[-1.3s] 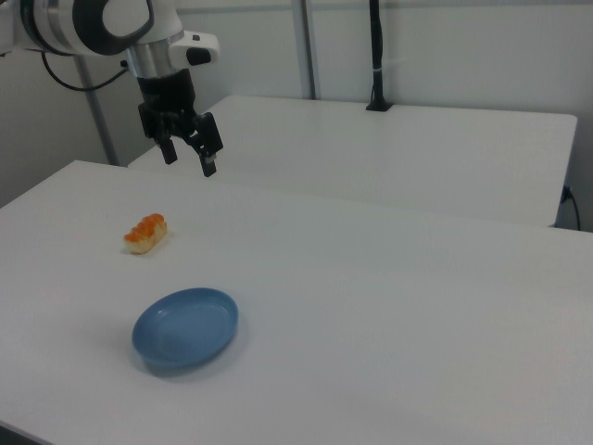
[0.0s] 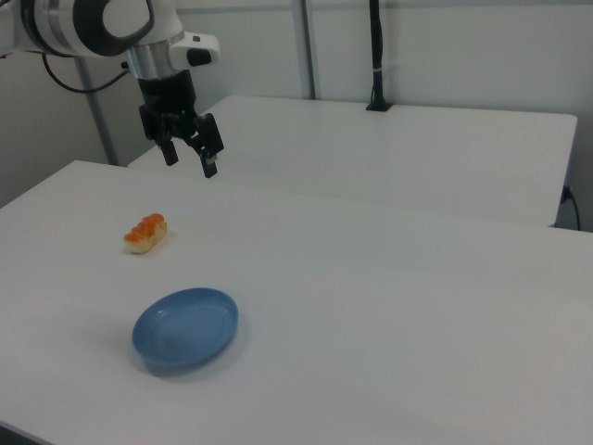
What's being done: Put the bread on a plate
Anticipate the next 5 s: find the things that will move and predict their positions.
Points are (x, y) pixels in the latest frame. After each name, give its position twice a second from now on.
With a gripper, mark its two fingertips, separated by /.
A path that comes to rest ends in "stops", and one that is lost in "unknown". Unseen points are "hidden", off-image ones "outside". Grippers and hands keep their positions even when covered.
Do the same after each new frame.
bread roll: (145, 234) (145, 234) (145, 234) (145, 234) (145, 234) (144, 235) (144, 235) (145, 231) (147, 227) (165, 253) (174, 280)
gripper: (210, 175)/(175, 165) (204, 182)/(168, 172) (197, 192)/(161, 184) (166, 216)/(132, 210) (157, 227)/(127, 220) (156, 228)/(129, 220) (156, 239)/(136, 235) (156, 224)/(140, 221) (161, 232)/(142, 230) (180, 258)/(159, 256) (194, 301)/(172, 299)

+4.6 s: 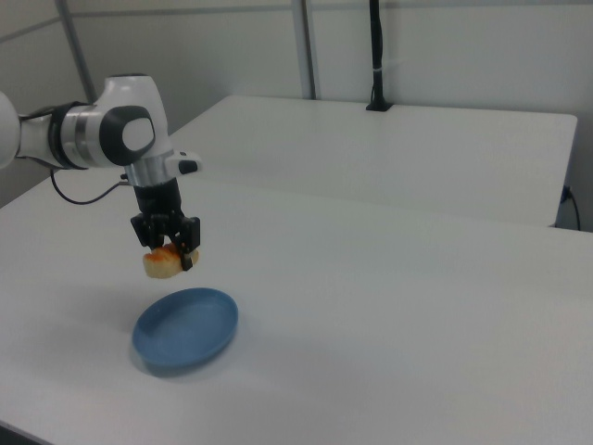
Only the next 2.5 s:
bread roll: (170, 261) (175, 286) (180, 312) (182, 322) stops
gripper: (186, 268)/(164, 266) (197, 309)/(174, 306) (203, 308)/(167, 303) (217, 221)/(181, 216) (206, 179)/(168, 171) (221, 180)/(179, 171)

